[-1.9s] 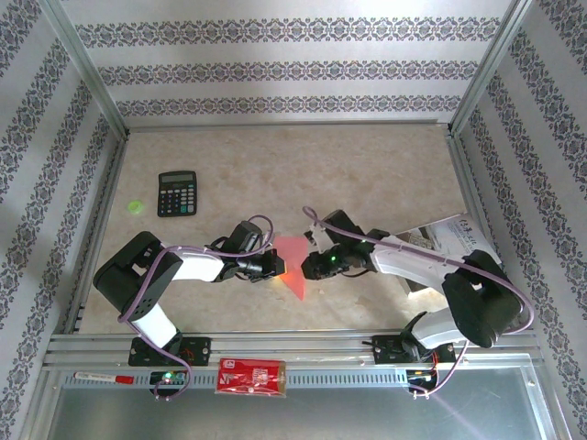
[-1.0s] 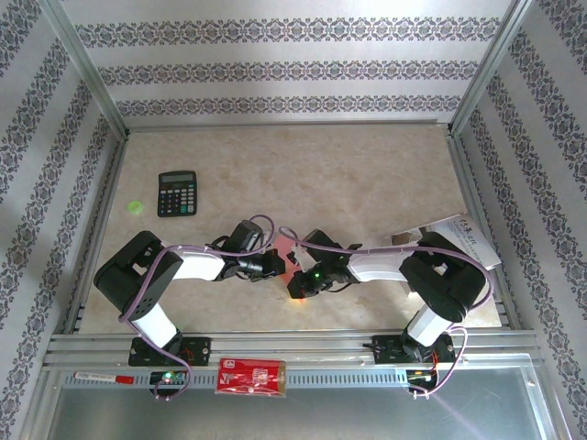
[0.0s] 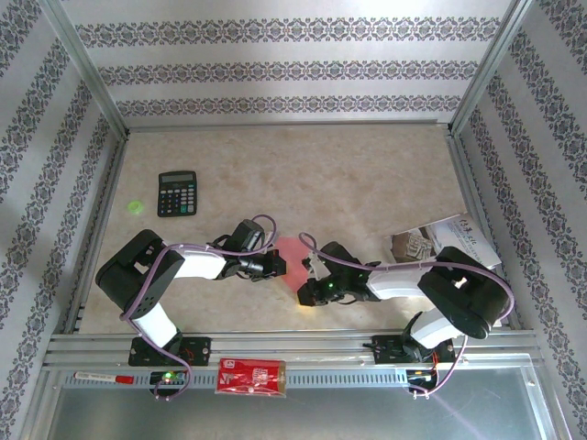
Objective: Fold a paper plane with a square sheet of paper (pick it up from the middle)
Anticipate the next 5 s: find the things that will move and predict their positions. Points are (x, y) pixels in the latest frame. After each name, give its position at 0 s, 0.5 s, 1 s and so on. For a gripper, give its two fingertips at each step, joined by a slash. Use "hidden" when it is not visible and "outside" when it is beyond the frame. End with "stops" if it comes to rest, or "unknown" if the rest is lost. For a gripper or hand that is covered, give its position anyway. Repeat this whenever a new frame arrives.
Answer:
robot's left gripper: (287, 273)/(287, 273) (287, 273)/(287, 273) (287, 273)/(287, 273) (287, 273)/(287, 273) (282, 272)/(283, 272) (267, 260)/(268, 259) (277, 268)/(281, 267) (270, 264)/(279, 261) (270, 269)/(280, 265) (276, 272)/(286, 268) (279, 272)/(287, 269)
robot's right gripper: (298, 302)/(298, 302) (304, 299)/(304, 299) (294, 287)/(294, 287) (292, 292)/(292, 292) (294, 293)/(294, 293) (295, 293)/(295, 293) (296, 293)/(296, 293) (306, 272)/(312, 273) (310, 274)/(312, 274) stops

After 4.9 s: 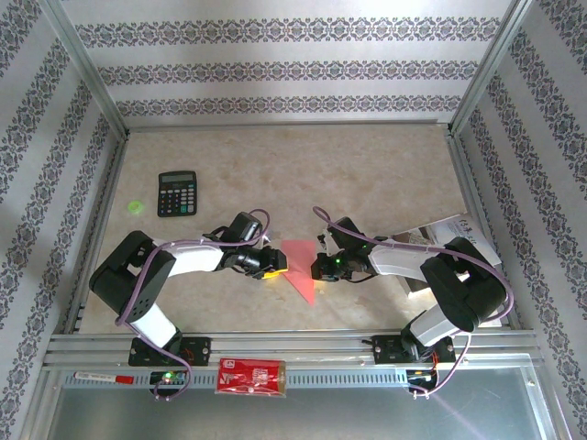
pink sheet of paper: (300, 266) (301, 266) (301, 266) (301, 266) (301, 266) (301, 266) (298, 264) (293, 258) stops
robot's left gripper: (279, 272)/(287, 269) (281, 272)/(287, 270) (282, 273)/(286, 270) (284, 272)/(288, 270) (285, 270)/(290, 268) (288, 269)/(291, 268) (285, 269)/(285, 269) (279, 261)/(279, 261) stops
robot's right gripper: (313, 276)/(313, 276) (313, 275)/(313, 275) (313, 275)/(313, 275) (313, 275)/(313, 275) (313, 275)/(313, 275) (313, 275)/(313, 275) (310, 269)/(316, 270) (305, 231)/(320, 228) (293, 264)/(306, 256) (282, 279)/(293, 270) (286, 277)/(295, 270)

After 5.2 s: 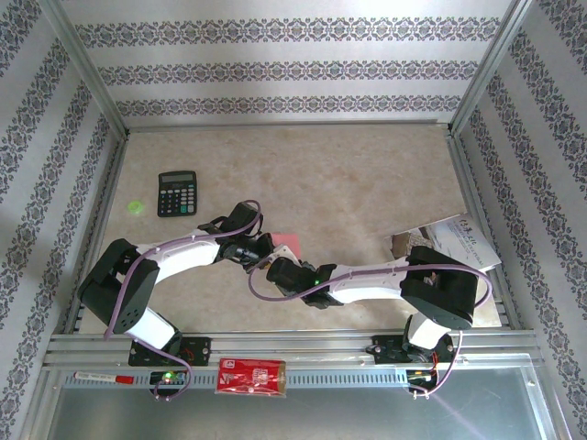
robot's left gripper: (278, 261)/(278, 261) (279, 261)/(279, 261) (279, 261)/(279, 261) (272, 256)/(280, 251) (266, 263)/(272, 259) (272, 267)/(274, 266) (276, 267)/(276, 267) (277, 266)/(277, 266) (275, 257)/(275, 257) (271, 265)/(271, 265) (271, 266)/(271, 266)
robot's right gripper: (285, 276)/(293, 269) (287, 273)/(290, 271) (290, 271)/(290, 271) (292, 269)/(292, 269) (294, 273)/(294, 273) (295, 270)/(295, 270) (295, 269)/(295, 269) (296, 268)/(296, 268) (287, 267)/(287, 267) stops

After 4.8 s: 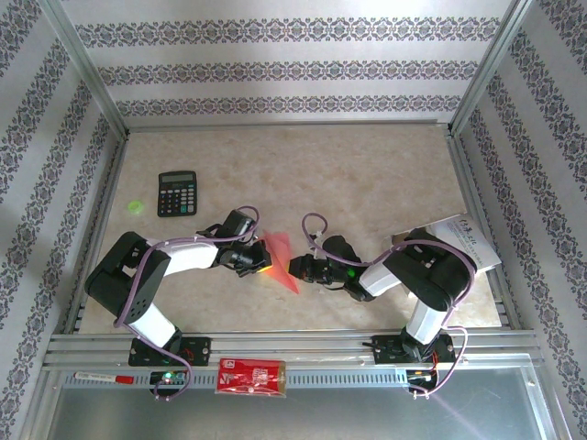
robot's left gripper: (270, 266)/(270, 266) (271, 266)/(271, 266) (271, 265)/(271, 265) (273, 255)/(275, 254) (290, 248)/(292, 247) (289, 253)/(291, 252) (287, 257)/(289, 256) (284, 259)/(286, 258) (284, 255)/(286, 253) (292, 246)/(296, 244) (291, 249)/(295, 246)

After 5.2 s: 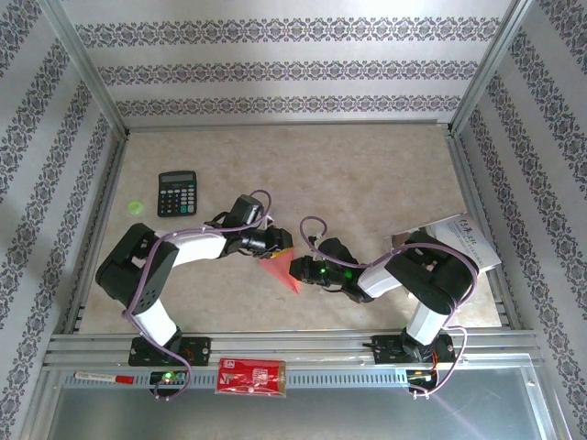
robot's left gripper: (288, 249)/(294, 246) (287, 254)/(289, 253) stops
robot's right gripper: (289, 269)/(289, 269) (288, 269)/(288, 269) (288, 269)/(288, 269) (288, 269)/(288, 269) (288, 269)/(291, 270) (298, 271)/(302, 272) (281, 272)/(284, 272) (286, 276)/(289, 277) (287, 277)/(290, 278) (290, 281)/(292, 281) (288, 274)/(291, 274)

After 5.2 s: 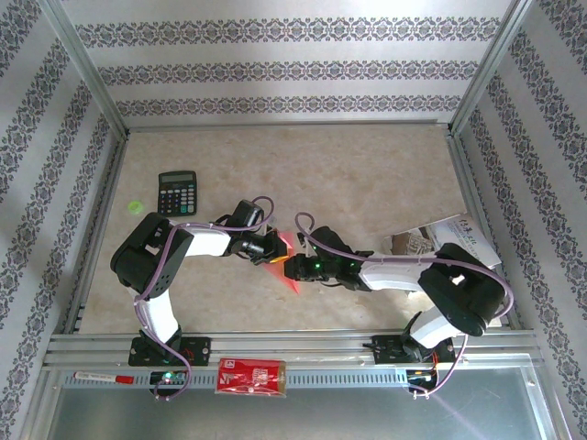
robot's right gripper: (284, 270)/(287, 271) (287, 275)/(289, 275) (291, 276)/(292, 276) (289, 273)/(291, 273) (291, 283)/(293, 283) (293, 280)/(295, 280) (294, 282)/(296, 282) (295, 283)/(296, 283) (299, 291)/(300, 291) (292, 274)/(293, 274) (286, 270)/(286, 270)

